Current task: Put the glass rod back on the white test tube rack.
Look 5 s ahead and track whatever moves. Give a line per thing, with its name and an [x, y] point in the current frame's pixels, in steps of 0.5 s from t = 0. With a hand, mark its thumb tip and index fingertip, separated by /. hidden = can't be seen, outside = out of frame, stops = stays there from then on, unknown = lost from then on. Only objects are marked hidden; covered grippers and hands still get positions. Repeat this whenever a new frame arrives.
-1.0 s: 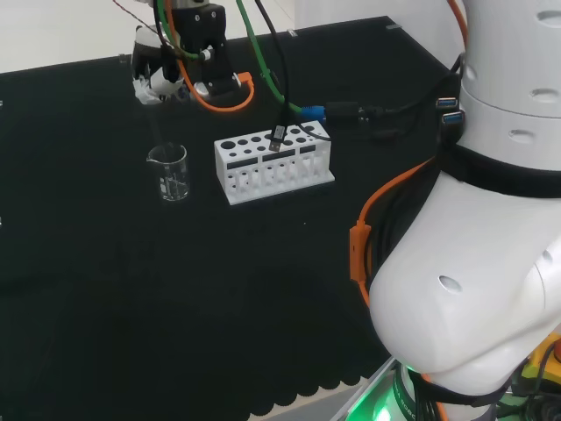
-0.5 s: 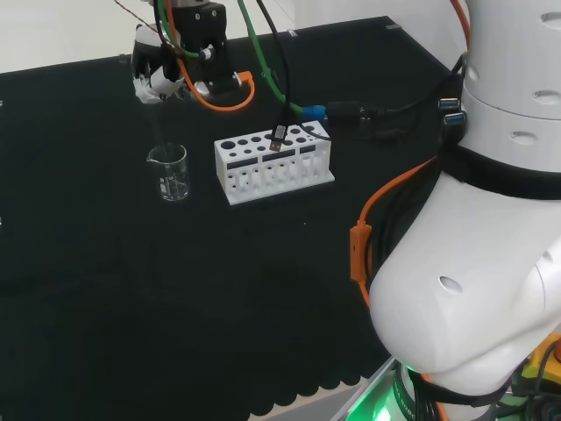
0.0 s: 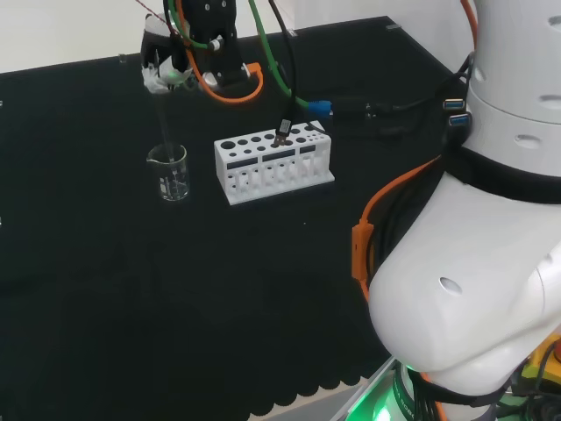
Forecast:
glass rod: [163, 114] [177, 95] [192, 76] [217, 71] [228, 75] [226, 80] [221, 88] [222, 95] [226, 108] [231, 117] [230, 116]
robot hand: [148, 77]/[158, 87] [164, 54]/[174, 64] [181, 32]/[190, 41] [207, 27]/[216, 36] [220, 33]/[228, 42] [218, 39]/[226, 47] [212, 45]/[220, 54] [212, 54]/[220, 62] [217, 70]/[225, 79] [221, 80]/[229, 89] [222, 78]/[230, 87]

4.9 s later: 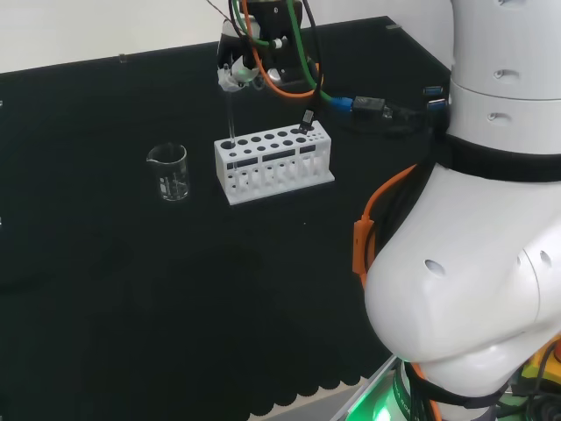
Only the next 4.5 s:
glass rod: [231, 116] [228, 118] [225, 120] [224, 122] [223, 122] [223, 123] [225, 121] [228, 120] [231, 120] [235, 126]
robot hand: [223, 78]/[231, 87] [221, 79]/[228, 88] [218, 82]/[225, 91] [215, 85]/[223, 94] [214, 84]/[222, 95] [212, 79]/[220, 92] [213, 71]/[221, 86] [214, 62]/[222, 79] [216, 53]/[224, 71] [221, 41]/[228, 60]

